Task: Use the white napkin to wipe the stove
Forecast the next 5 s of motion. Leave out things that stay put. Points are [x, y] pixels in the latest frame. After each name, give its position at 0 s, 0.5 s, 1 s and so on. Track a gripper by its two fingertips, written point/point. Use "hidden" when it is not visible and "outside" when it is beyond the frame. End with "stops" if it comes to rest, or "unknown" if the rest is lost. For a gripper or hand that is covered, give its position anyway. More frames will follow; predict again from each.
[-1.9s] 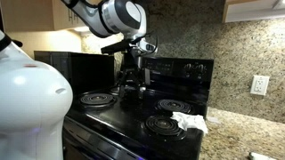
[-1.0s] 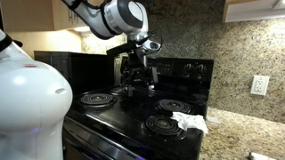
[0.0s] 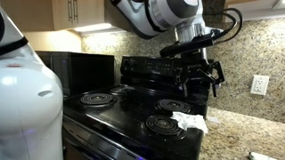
gripper: [215, 96]/[187, 96] [195, 83]/[176, 85] [190, 84]/[174, 86] [190, 84]/[174, 86] [192, 96]/[175, 97] [193, 106]/[175, 107] [193, 107]/[174, 108] [193, 110]/[175, 110] [198, 118]/[179, 116] [194, 125]/[180, 122] [185, 127]/[181, 126]

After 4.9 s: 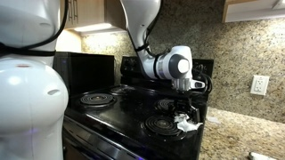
white napkin: [186, 124] [187, 126] [189, 133] [188, 140] [185, 142] stops
gripper: [186, 128]/[181, 126] [189, 128]/[187, 127] [194, 136]/[192, 135] [193, 143]/[191, 142] [185, 145]/[183, 144] [186, 140]/[184, 139] [187, 137]/[185, 136] [187, 133]/[180, 130] [194, 120]/[178, 116] [195, 128]/[176, 122] [194, 142]/[176, 133]

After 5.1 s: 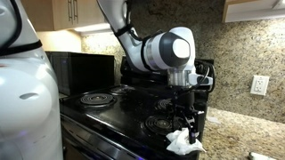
white napkin: [184, 141] [186, 143] [187, 146] [184, 145] [181, 144] [180, 144] [180, 144] [185, 142] [191, 137] [195, 128] [194, 122]
gripper: [193, 143]/[177, 134] [185, 144]/[179, 139] [183, 149]/[181, 147] [179, 148]/[178, 146] [175, 145]/[173, 143] [172, 145]/[170, 143] [172, 145]/[170, 144] [187, 145]/[185, 143] [193, 137]/[191, 136] [196, 127]/[194, 127] [194, 122]/[193, 121]

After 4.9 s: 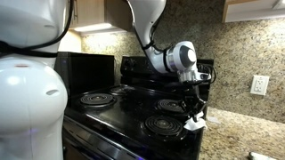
white napkin: [195, 122] [190, 118] [183, 116] [171, 112] [158, 109] [144, 106] [131, 102] [124, 99] [123, 96] [122, 94] [119, 94]
gripper: [195, 122]/[193, 122] [186, 119]/[184, 118] [177, 117]/[176, 117] [167, 115]/[165, 114] [154, 110]/[152, 110] [139, 105]/[137, 105] [125, 103]/[124, 103] [120, 100]/[119, 100] [119, 97]/[118, 97] [119, 96]/[118, 96] [116, 96]/[115, 95]

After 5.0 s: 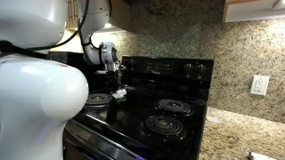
white napkin: [119, 94] [111, 92] [104, 91] [103, 91] [101, 91] [94, 92] [87, 93] hidden hidden hidden hidden
gripper: [116, 96]/[115, 95] [108, 94]/[107, 93] [100, 91]/[99, 91] [100, 91]/[99, 91] [97, 92]/[97, 92] [89, 94]/[88, 94] [81, 96]/[80, 96] [74, 100]/[74, 99] [73, 102]/[73, 101] [74, 105]/[74, 104] [78, 107]/[78, 107]

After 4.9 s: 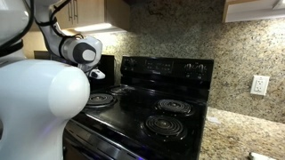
white napkin: hidden [87, 108] [97, 109] [115, 109] [132, 106] [139, 101] [130, 96] [121, 94] [122, 96] [133, 99] [144, 101]
gripper: [78, 107]/[77, 106] [85, 109]/[85, 108] [95, 110]/[95, 110] [115, 111]/[115, 111] [134, 107]/[133, 107] [141, 103]/[140, 103] [129, 96]/[128, 96] [119, 96]/[118, 95] [119, 98]/[118, 97] [131, 101]/[130, 101] [143, 104]/[142, 103]

